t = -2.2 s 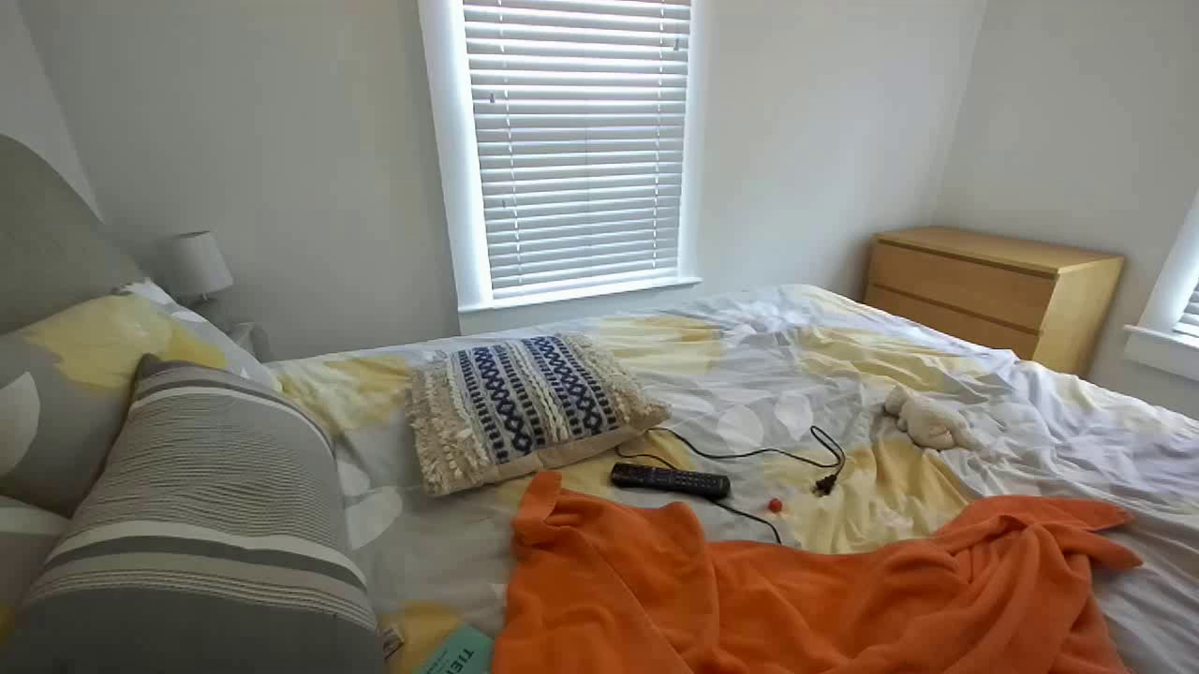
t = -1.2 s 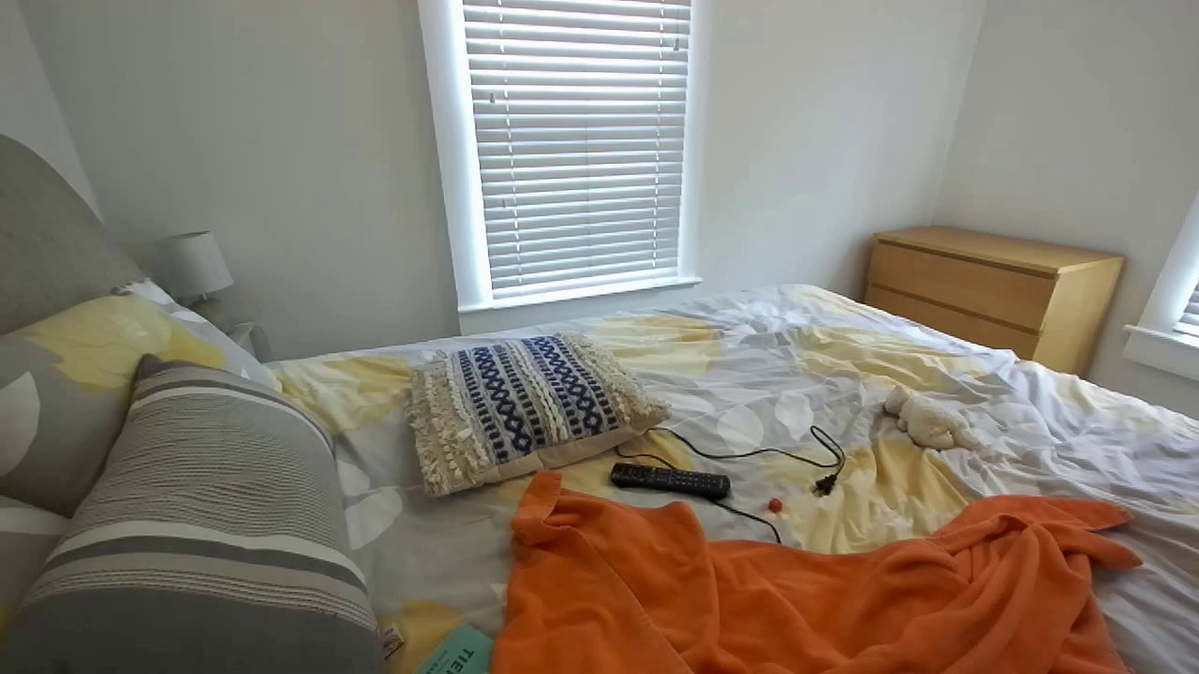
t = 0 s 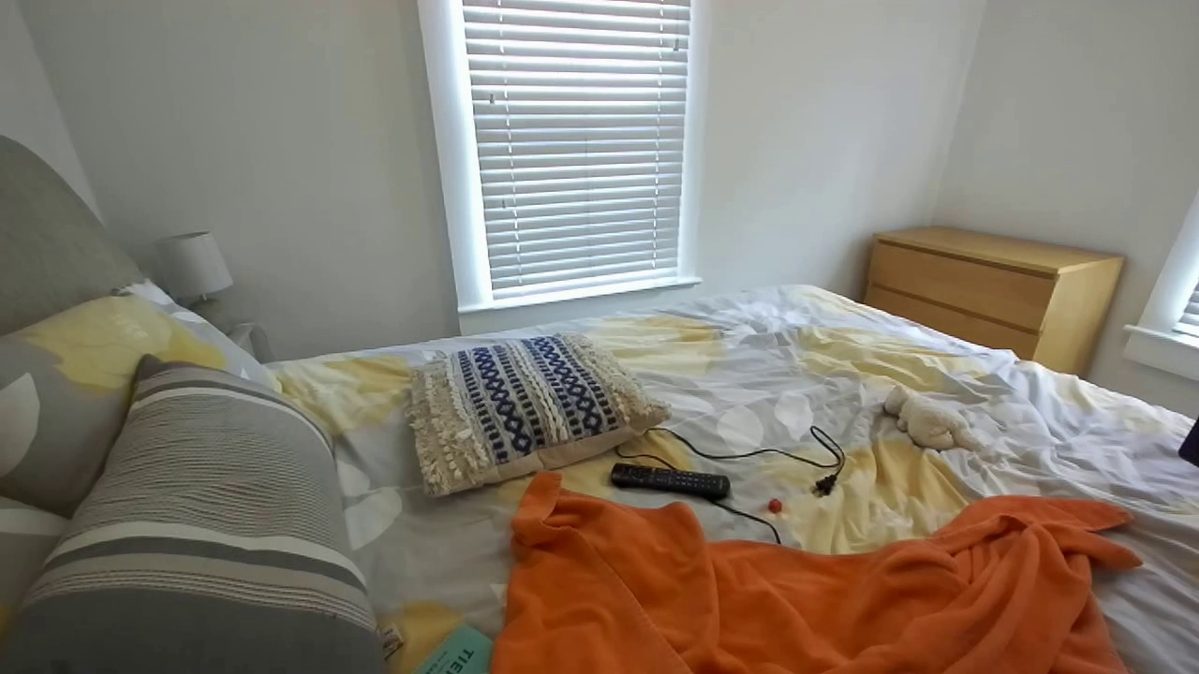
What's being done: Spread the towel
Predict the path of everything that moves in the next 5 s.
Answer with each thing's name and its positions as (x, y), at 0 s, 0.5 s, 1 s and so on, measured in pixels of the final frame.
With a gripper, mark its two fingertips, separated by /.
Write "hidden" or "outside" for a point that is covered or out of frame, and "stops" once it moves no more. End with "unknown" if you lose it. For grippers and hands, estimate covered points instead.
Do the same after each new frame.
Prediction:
gripper: outside outside outside/(1138, 487) (1164, 511)/(1054, 484) (1112, 515)/(1017, 487) (1106, 511)/(1012, 483) (1035, 538)/(956, 513) (1018, 550)/(948, 527) (993, 534)/(958, 522) (993, 524)/(970, 517) (998, 532)/(974, 525)

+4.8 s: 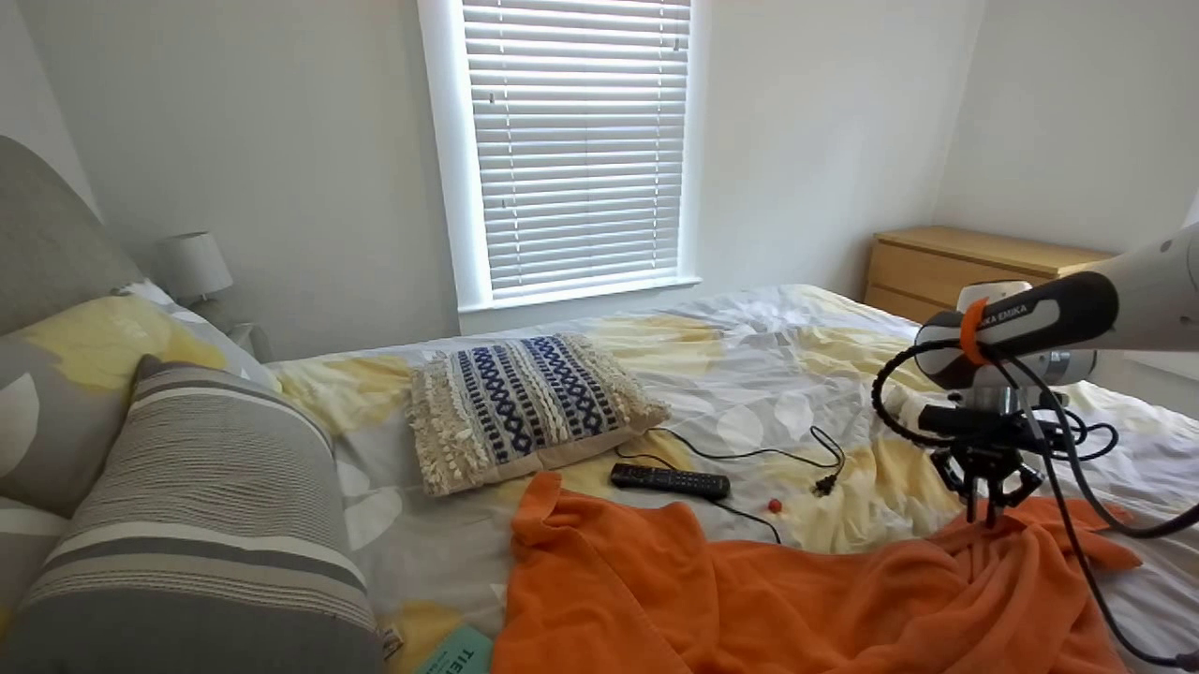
orange towel: (809, 599) (809, 599) (813, 593) (817, 578) (819, 567) (819, 560) (819, 545) (817, 533) (813, 524) (808, 530) (804, 541)
gripper: (994, 527)/(976, 522) (991, 531)/(981, 528) (968, 495)/(966, 495) (910, 417)/(908, 417) (886, 377)/(884, 377) (878, 362)/(876, 361) (864, 327)/(863, 327) (855, 278)/(854, 279) (870, 235)/(854, 237) (928, 245)/(882, 242) (937, 301)/(889, 290)

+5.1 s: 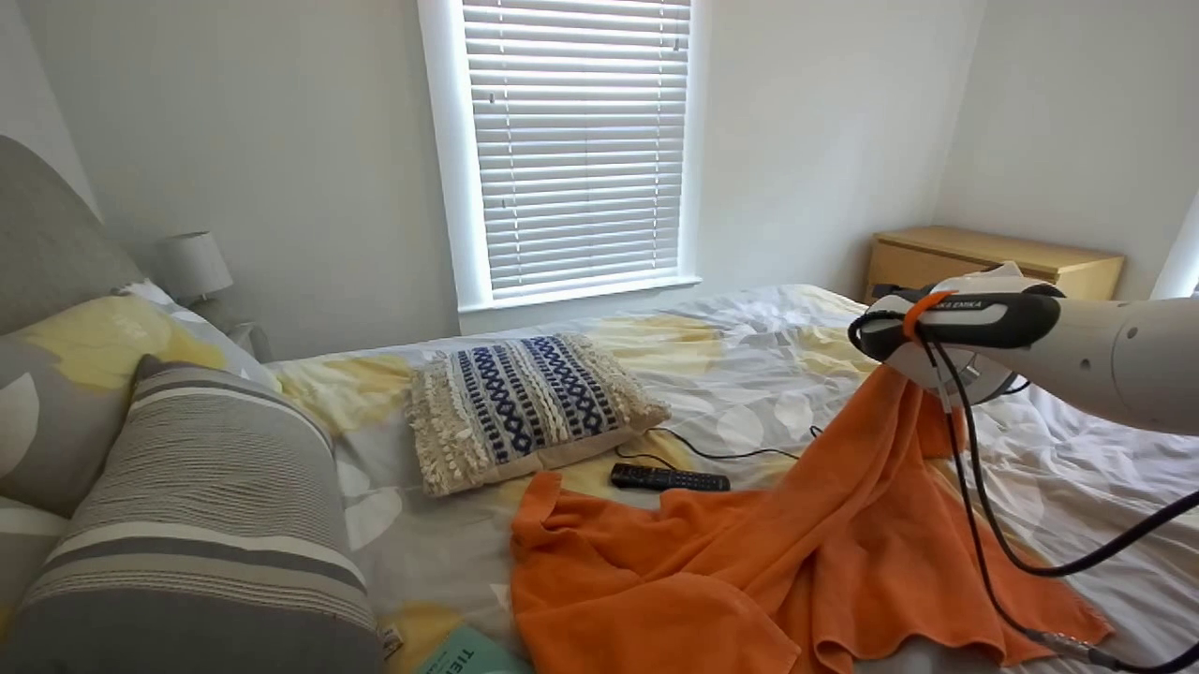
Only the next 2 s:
gripper: (926, 309)/(879, 296) (924, 338)/(875, 327) (935, 356)/(880, 352) (931, 360)/(874, 358) (906, 342)/(850, 337)

